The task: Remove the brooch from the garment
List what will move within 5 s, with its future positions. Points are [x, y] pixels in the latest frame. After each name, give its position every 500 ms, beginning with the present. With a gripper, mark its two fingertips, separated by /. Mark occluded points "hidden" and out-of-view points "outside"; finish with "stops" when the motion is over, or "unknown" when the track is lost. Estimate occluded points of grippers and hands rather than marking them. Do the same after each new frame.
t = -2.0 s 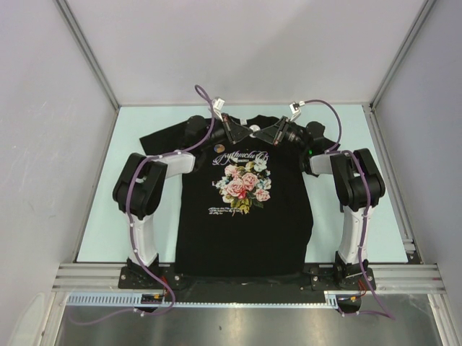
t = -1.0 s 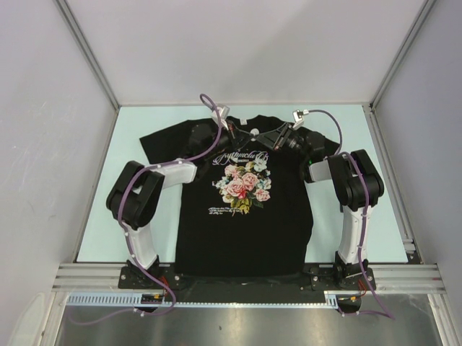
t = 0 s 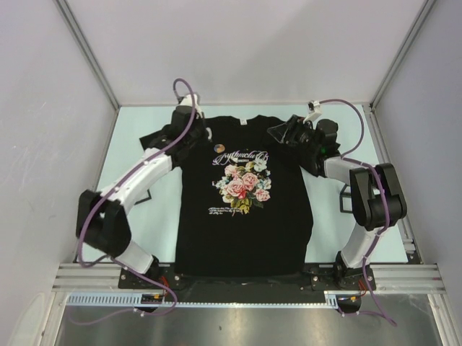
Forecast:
round pinkish brooch with white back: [207, 133] hidden [141, 196] hidden hidden hidden hidden hidden [142, 194] hidden hidden
robot's left gripper: [207, 133]/[207, 133] [165, 191]/[165, 191] [141, 197]/[141, 197] [140, 191]/[140, 191] [137, 189]/[137, 189] [137, 190]/[137, 190] [138, 190]/[138, 190] [136, 191]/[139, 191] [141, 174]/[155, 172] [215, 135]/[228, 133] [217, 141]/[219, 140]
robot's right gripper: [268, 130]/[277, 131] [267, 133]/[277, 134] [269, 132]/[278, 132] [269, 130]/[277, 131] [268, 131]/[277, 131] [268, 130]/[276, 131] [268, 131]/[275, 131] [267, 131]/[275, 131] [266, 131]/[274, 132] [254, 138]/[261, 139] [230, 148]/[234, 148]

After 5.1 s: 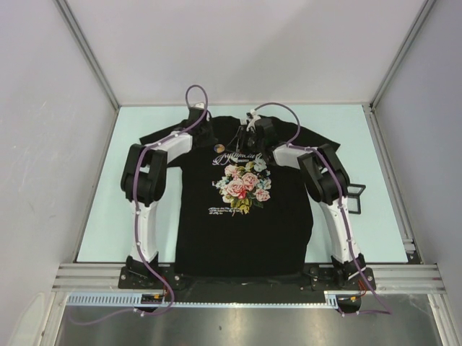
robot's left gripper: [213, 142]/[216, 141] [217, 144]/[217, 144] [215, 146]/[217, 145] [211, 150]/[214, 149] [214, 150]/[215, 149] [214, 149]/[214, 149] [208, 152]/[211, 151] [203, 148]/[207, 143] [212, 146]/[217, 140] [214, 144]/[214, 143] [212, 146]/[212, 146]
robot's right gripper: [227, 148]/[231, 149] [226, 148]/[230, 149] [225, 147]/[229, 149] [225, 147]/[228, 149] [223, 146]/[227, 149] [222, 149]/[223, 150] [219, 147]/[219, 147] [217, 148]/[217, 148] [216, 148]/[217, 148] [215, 152]/[219, 150] [222, 145]/[230, 144]

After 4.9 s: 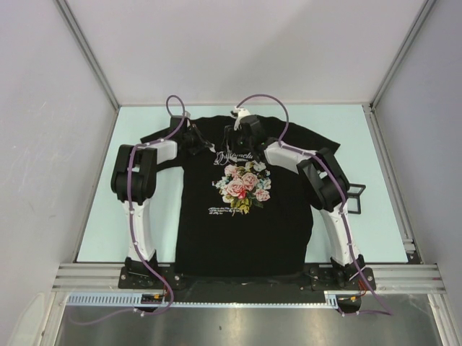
robot's right gripper: [221, 148]/[230, 146] [218, 145]/[222, 145] [217, 146]/[221, 145] [216, 148]/[219, 148] [216, 148]/[217, 148] [216, 150]/[217, 149] [216, 144]/[217, 144] [217, 149]/[217, 149] stops

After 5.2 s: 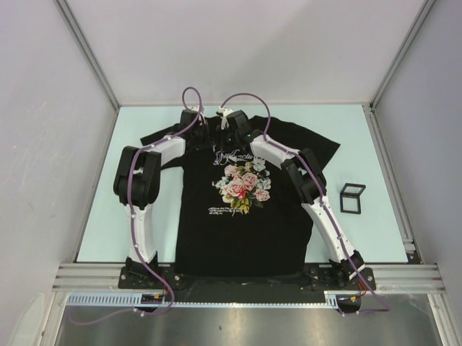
round orange brooch with white back: [214, 148] [214, 148] [214, 148] [214, 148] [216, 150] [210, 153] [213, 146] [220, 138] [224, 134] stops
robot's left gripper: [216, 144]/[216, 144] [216, 144]/[216, 144] [217, 144]/[217, 144] [215, 144]/[215, 144] [218, 147]/[218, 147] [209, 149]/[209, 149] [213, 142]/[213, 142] [218, 138]/[218, 138] [221, 130]/[221, 130] stops
robot's right gripper: [216, 149]/[216, 148] [216, 149]/[216, 148] [216, 149]/[216, 149] [215, 146]/[216, 146] [222, 130]/[222, 130] [230, 129]/[230, 129] [232, 133]/[233, 133] [233, 145]/[236, 144] [229, 136]/[230, 134] stops

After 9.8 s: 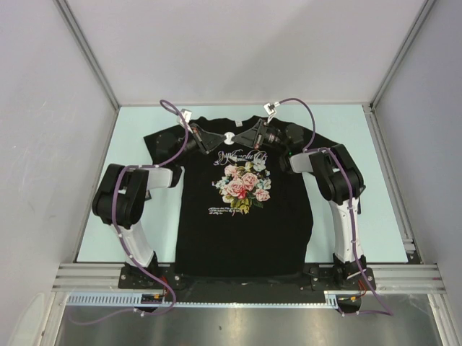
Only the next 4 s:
round orange brooch with white back: [229, 138] [248, 143] hidden [355, 204] [354, 202] hidden hidden hidden [348, 204]
robot's left gripper: [225, 136]/[225, 136] [222, 141]/[228, 142] [218, 141]/[226, 144] stops
robot's right gripper: [232, 138]/[232, 138] [248, 144]/[249, 144] [317, 173]/[317, 173] [353, 203]/[354, 204] [355, 198]/[355, 198] [356, 199]/[357, 199] [355, 200]/[357, 200] [350, 199]/[356, 200] [338, 184]/[355, 188]

